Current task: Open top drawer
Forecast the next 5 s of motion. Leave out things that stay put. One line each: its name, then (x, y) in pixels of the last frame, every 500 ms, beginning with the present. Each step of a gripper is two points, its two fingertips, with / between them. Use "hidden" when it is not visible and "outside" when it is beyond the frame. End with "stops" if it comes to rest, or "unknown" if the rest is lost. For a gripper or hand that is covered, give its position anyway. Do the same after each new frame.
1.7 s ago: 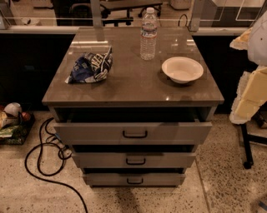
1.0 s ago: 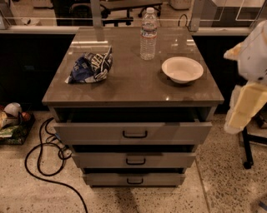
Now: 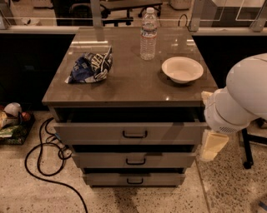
gray top drawer: (133, 126) (133, 126) (133, 126) (133, 126) (133, 126) (133, 126) (133, 128) (133, 129) (133, 129) (133, 130) (133, 132)
robot gripper with yellow fingers: (203, 94)/(204, 159) (192, 107)/(193, 168) (185, 112)/(186, 171) (178, 114)/(181, 171) (172, 114)/(174, 167) (166, 116)/(167, 159) (165, 120)/(165, 146) (165, 123)/(164, 137) (165, 124)/(164, 137) (165, 126)/(164, 139) (164, 128)/(164, 142)

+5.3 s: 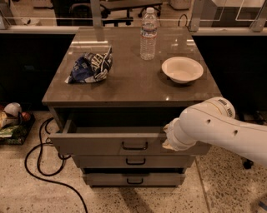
gray top drawer: (133, 133) (133, 136) (133, 137) (133, 139) (133, 141) (133, 143) (133, 145) stops
robot gripper with yellow fingers: (164, 129)/(164, 144) (163, 135)/(163, 148) (163, 137)/(162, 150) (163, 141)/(162, 153) (163, 144)/(163, 156) (163, 148)/(163, 160) (163, 151)/(164, 163) (163, 151)/(164, 164) (164, 152)/(164, 165) (164, 139)/(166, 182) (162, 129)/(167, 190)

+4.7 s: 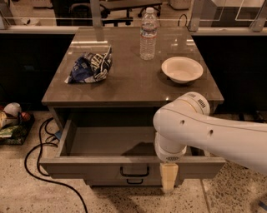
gray top drawer: (133, 146) (133, 146) (133, 146) (133, 146) (133, 146) (133, 146) (133, 146) (133, 146) (133, 146) (133, 151) (133, 155)
robot gripper with yellow fingers: (164, 131)/(168, 191) (161, 128)/(166, 190) (160, 133)/(163, 178) (159, 144)/(160, 160) (159, 149)/(159, 153) (164, 143)/(164, 146) (167, 139)/(167, 143) (168, 141)/(168, 144) (168, 150)/(168, 154) (169, 158)/(170, 162) (171, 166)/(171, 169)

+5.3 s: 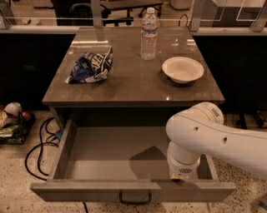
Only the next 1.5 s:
gray top drawer: (133, 158) (133, 165) (133, 168) (132, 171)
robot gripper with yellow fingers: (174, 175)/(175, 179) (173, 180)/(174, 184) (176, 193)/(176, 196) (174, 194)/(175, 198)

